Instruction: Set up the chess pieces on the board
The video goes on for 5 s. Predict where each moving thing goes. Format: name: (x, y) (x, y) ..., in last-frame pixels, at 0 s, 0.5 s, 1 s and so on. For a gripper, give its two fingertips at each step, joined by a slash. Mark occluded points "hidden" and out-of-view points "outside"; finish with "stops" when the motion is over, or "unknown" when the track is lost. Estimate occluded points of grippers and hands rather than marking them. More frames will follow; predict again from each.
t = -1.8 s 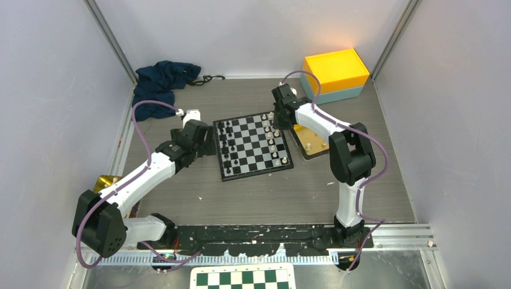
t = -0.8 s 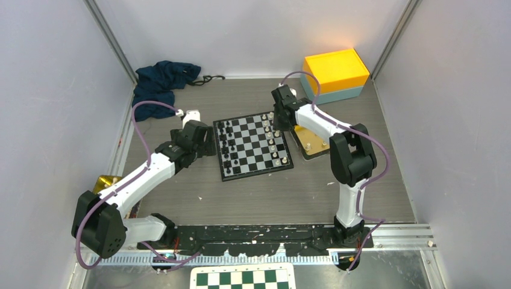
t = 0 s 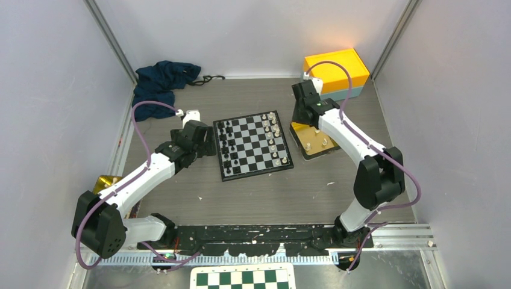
white chess piece: (308, 146) (308, 146) (308, 146) (308, 146) (308, 146) (308, 146) (308, 145) (308, 138) (298, 132) (286, 136) (281, 139)
robot's right gripper: (299, 118)/(304, 119) (310, 132)/(315, 133) (309, 140)/(314, 141) (306, 141)/(313, 143) (306, 142)/(313, 144) (308, 144)/(311, 145) (309, 144)/(311, 144) (311, 131)/(313, 132) (299, 126)/(301, 127) (286, 134)/(288, 134) (281, 135)/(282, 135)

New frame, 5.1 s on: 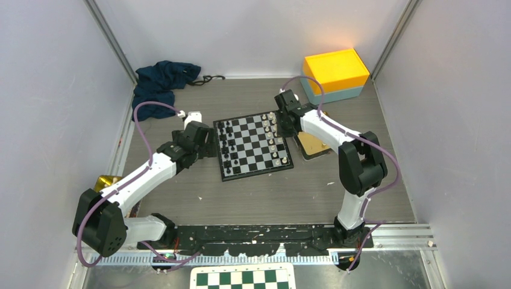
robot's right gripper: (280, 136)/(282, 136) (280, 138)/(282, 138) (279, 137)/(281, 137) (279, 137)/(280, 137) (278, 137)/(281, 137) (277, 139)/(282, 139) (276, 139)/(282, 139) (282, 128)/(290, 127) (308, 122)/(319, 124) (312, 126)/(322, 128) (313, 127)/(323, 130)

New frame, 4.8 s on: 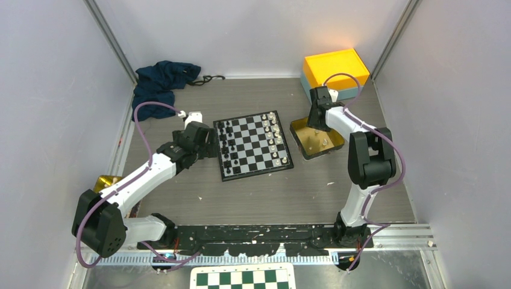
white chess piece: (316, 132) (316, 132) (316, 132) (311, 130) (305, 128) (292, 137) (284, 145) stops
robot's right gripper: (314, 127)/(323, 129) (315, 127)/(322, 129) (317, 128)/(320, 129) (318, 128)/(320, 129) (312, 121)/(314, 122) (290, 133)/(292, 133) (283, 140)/(285, 140) (281, 145)/(283, 145) stops

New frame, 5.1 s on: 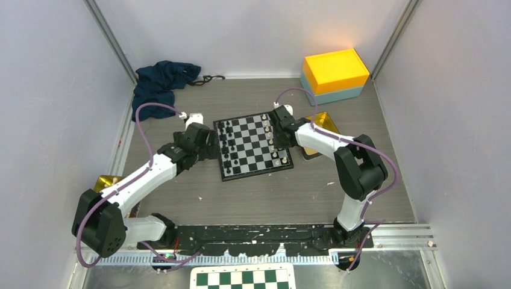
white chess piece: hidden hidden hidden (324, 142) (324, 142) (324, 142) (324, 141) (322, 137) (304, 134) (289, 141) (284, 146)
robot's right gripper: (278, 146)/(283, 145) (280, 143)/(286, 142) (300, 130)/(307, 130) (323, 135)/(331, 137) (322, 139)/(330, 142) (321, 138)/(327, 140) (324, 139)/(325, 139) (323, 137)/(325, 138) (307, 127)/(309, 127) (288, 137)/(290, 137) (284, 140)/(285, 140)

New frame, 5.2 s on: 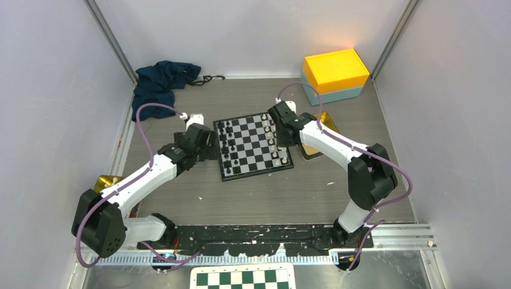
robot's right gripper: (284, 144)/(285, 144) (283, 147)/(284, 147) (282, 150)/(284, 150) (281, 150)/(283, 150) (281, 150)/(282, 150) (282, 150)/(283, 150) (282, 150)/(283, 150) (282, 150)/(283, 150) (280, 151)/(285, 150) (280, 144)/(288, 143) (290, 126)/(302, 126)

